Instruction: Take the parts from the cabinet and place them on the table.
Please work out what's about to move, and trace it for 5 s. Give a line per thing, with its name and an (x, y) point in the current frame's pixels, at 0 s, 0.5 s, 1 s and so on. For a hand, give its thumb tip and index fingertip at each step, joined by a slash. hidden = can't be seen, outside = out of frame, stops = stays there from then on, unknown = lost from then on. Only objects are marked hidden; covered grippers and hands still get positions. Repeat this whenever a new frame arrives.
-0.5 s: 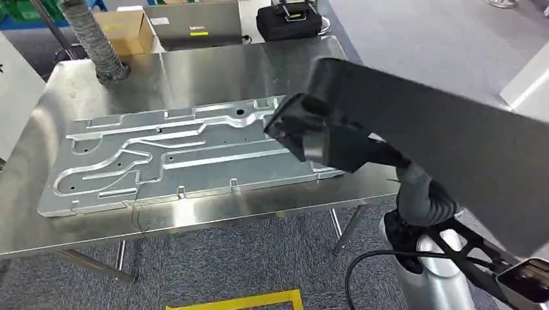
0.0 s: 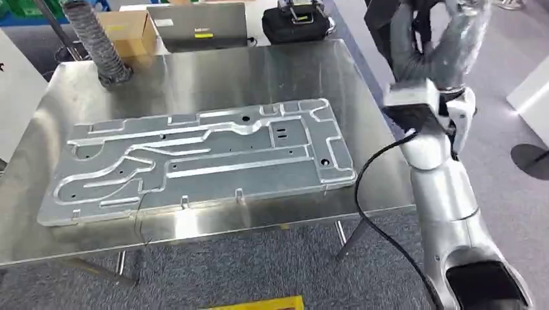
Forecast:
black plastic panel: (403, 12) (350, 69) (296, 126) (288, 144) (288, 146) (289, 142) (289, 138) (290, 130) (296, 108) (290, 91) (285, 72)
right robot hand: (403, 5)/(433, 2) (325, 74)/(341, 63) (247, 142)/(248, 124) (233, 163)/(217, 144) (238, 131)/(228, 82) (291, 160)/(302, 105) (355, 207)/(389, 153) (406, 244)/(456, 195) (415, 255)/(458, 225) outside outside

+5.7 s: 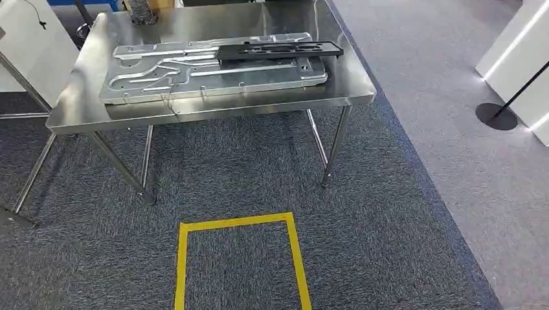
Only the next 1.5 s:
black plastic panel: (279, 51) (280, 45) (281, 38) (281, 33)

